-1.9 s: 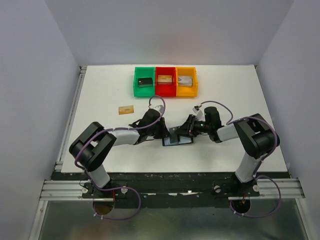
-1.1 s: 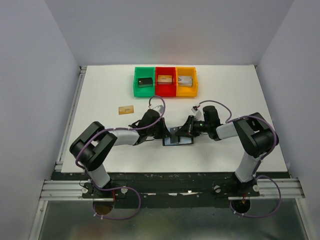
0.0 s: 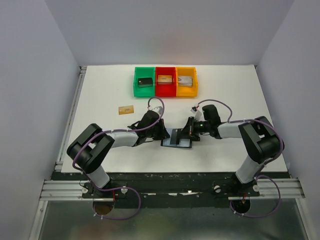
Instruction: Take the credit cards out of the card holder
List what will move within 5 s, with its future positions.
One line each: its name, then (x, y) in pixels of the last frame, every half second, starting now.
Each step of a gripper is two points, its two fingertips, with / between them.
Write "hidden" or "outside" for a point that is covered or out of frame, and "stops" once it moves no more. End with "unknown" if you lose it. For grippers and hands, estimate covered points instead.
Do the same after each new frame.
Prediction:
black credit card: (175, 136) (177, 136) (181, 135) (186, 134) (190, 126) (185, 128) (182, 137) (181, 142) (181, 142) (168, 126) (149, 105)
robot's left gripper: (170, 136)/(170, 136) (169, 136)/(169, 136) (169, 136)/(169, 136) (168, 137)/(168, 137) (164, 121)/(173, 123) (161, 108)/(163, 114) (176, 127)/(175, 134) (175, 131)/(175, 136) (177, 138)/(177, 138) (172, 131)/(172, 131) (146, 104)/(146, 104)
robot's right gripper: (177, 137)/(177, 137) (178, 137)/(178, 137) (182, 137)/(182, 137) (188, 134)/(188, 134) (193, 126)/(193, 126) (184, 133)/(184, 133) (182, 140)/(182, 140) (182, 142)/(182, 142) (182, 143)/(182, 143) (184, 137)/(190, 130) (194, 125)/(203, 121)

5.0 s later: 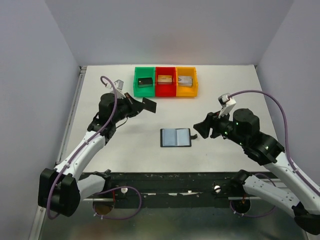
black credit card: (149, 105) (147, 111) (144, 112) (146, 109) stops
robot's left gripper: (146, 104)/(146, 104) (144, 109)/(144, 109) (141, 110)/(141, 110) (142, 108)/(142, 108) (140, 109)/(141, 108) (139, 111)/(141, 108) (135, 113)/(140, 108) (133, 106)/(140, 102) (146, 126)/(159, 122) (148, 128)/(160, 124) (152, 127)/(163, 124)
robot's right gripper: (194, 125)/(203, 122) (188, 130)/(196, 127) (185, 132)/(193, 128) (184, 133)/(191, 130) (183, 133)/(191, 130) (183, 134)/(191, 131) (182, 134)/(190, 131) (189, 130)/(200, 128) (193, 135)/(203, 135) (194, 138)/(200, 138) (194, 137)/(197, 137)

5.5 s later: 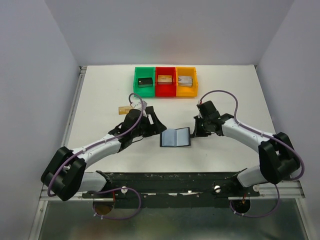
robot's left gripper: (156, 130)/(166, 128) (164, 133)/(173, 132) (164, 135)/(173, 133) (164, 135)/(174, 134) (168, 135)/(178, 135) (175, 135)/(183, 136) (174, 133)/(183, 134) (171, 129)/(179, 130) (169, 134)/(169, 134) (167, 136)/(167, 136) (166, 137)/(166, 137)
robot's right gripper: (194, 136)/(194, 136) (193, 136)/(193, 136) (192, 135)/(192, 135) (192, 136)/(192, 136) (192, 135)/(192, 135) (192, 137)/(192, 137) (193, 137)/(195, 137) (195, 126)/(201, 126) (179, 138)/(181, 138) (176, 139)/(178, 139) (176, 141)/(178, 141)

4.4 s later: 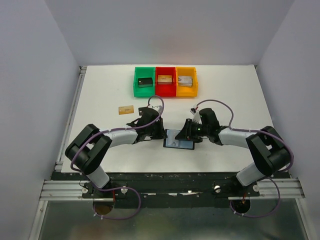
robot's left gripper: (167, 136)/(167, 136) (166, 137)/(166, 137) (166, 137)/(166, 137) (163, 137)/(163, 137) (168, 128)/(168, 128) (171, 131)/(171, 131) (170, 135)/(170, 135) stops

